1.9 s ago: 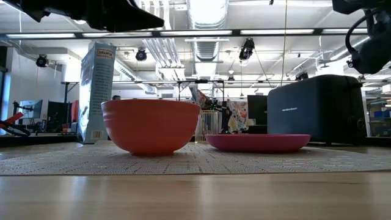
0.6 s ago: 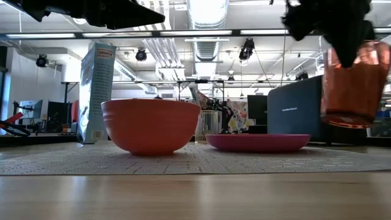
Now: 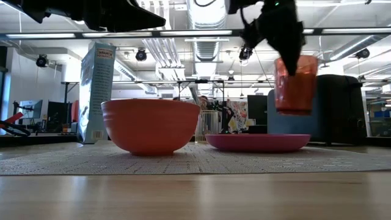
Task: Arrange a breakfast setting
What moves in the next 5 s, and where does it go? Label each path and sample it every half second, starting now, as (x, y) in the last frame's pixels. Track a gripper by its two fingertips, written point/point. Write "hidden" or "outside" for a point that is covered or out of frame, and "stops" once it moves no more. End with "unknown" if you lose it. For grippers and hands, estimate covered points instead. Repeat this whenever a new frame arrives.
translucent orange cup: (296, 85) (265, 91) (233, 98) (202, 104) (194, 111) (186, 118) (183, 120) stops
robot's left gripper: (165, 22)/(163, 23) (154, 39)/(153, 41) (142, 48)/(145, 52) (136, 54)/(139, 58) (135, 57)/(137, 61) (134, 57)/(137, 61) (134, 57)/(137, 61) (135, 57)/(138, 61) (136, 55)/(139, 59) (139, 51)/(142, 54) (140, 46)/(144, 49)
robot's right gripper: (294, 76)/(294, 76) (265, 91)/(265, 91) (226, 90)/(226, 90) (208, 97)/(208, 97) (204, 102)/(203, 102) (198, 110)/(198, 110) (200, 109)/(196, 109) (200, 78)/(198, 78) (230, 52)/(231, 53) (277, 52)/(278, 53) (278, 56)/(279, 56)

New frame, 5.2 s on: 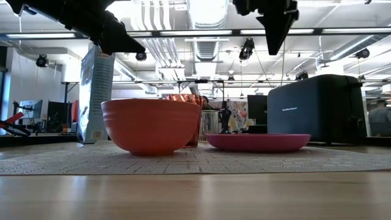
robot's left gripper: (140, 46)/(144, 49) (141, 44)/(145, 47) (147, 26)/(152, 25) (139, 47)/(146, 43) (146, 55)/(153, 51) (151, 42)/(158, 38) (146, 56)/(154, 51) (150, 55)/(158, 50) (153, 56)/(161, 54) (142, 63)/(151, 62) (116, 84)/(126, 87)
robot's right gripper: (276, 55)/(277, 54) (310, 54)/(311, 54) (296, 72)/(296, 73) (305, 59)/(304, 58) (309, 41)/(310, 41) (305, 68)/(305, 69) (304, 72)/(304, 72) stops

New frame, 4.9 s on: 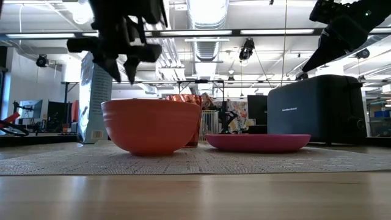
light blue cereal box: (97, 93) (97, 93) (97, 93) (97, 93) (96, 93) (96, 93) (94, 93) (93, 94) (93, 93) (91, 92) (85, 89)
robot's left gripper: (120, 82)/(131, 84) (104, 101)/(115, 102) (93, 104)/(107, 105) (84, 103)/(117, 106) (85, 102)/(114, 106) (88, 98)/(115, 104) (79, 99)/(105, 106) (87, 101)/(99, 104) (87, 98)/(100, 102) (85, 90)/(98, 93) (79, 86)/(93, 89)

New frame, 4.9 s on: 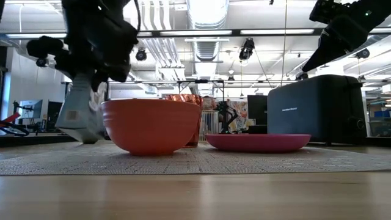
light blue cereal box: (86, 90) (83, 87) (83, 85) (89, 81) (87, 67) (71, 44) (46, 48) (51, 32) (65, 11) (66, 8) (72, 13)
robot's left gripper: (80, 88)/(93, 91) (77, 80)/(91, 82) (81, 77)/(94, 79) (85, 73)/(97, 76) (82, 59)/(92, 61) (66, 27)/(73, 22) (9, 20)/(14, 13) outside outside outside outside

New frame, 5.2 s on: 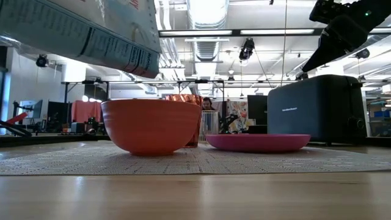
light blue cereal box: (76, 15) (86, 13) (95, 11) (90, 16) (82, 21) (88, 21) (97, 20) (102, 19) (102, 19) (101, 21) (100, 22)

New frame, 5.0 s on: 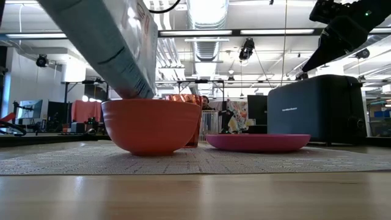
light blue cereal box: (100, 22) (95, 22) (90, 23) (83, 25) (70, 32) (57, 39) (52, 42) stops
robot's right gripper: (304, 72)/(304, 72) (304, 72)/(304, 72) (304, 72)/(304, 72) (304, 72)/(304, 72) (304, 72)/(304, 72) (304, 72)/(304, 72) (304, 72)/(304, 72) (304, 72)/(304, 72) (304, 72)/(304, 72) (304, 72)/(304, 72) (291, 68)/(292, 69)

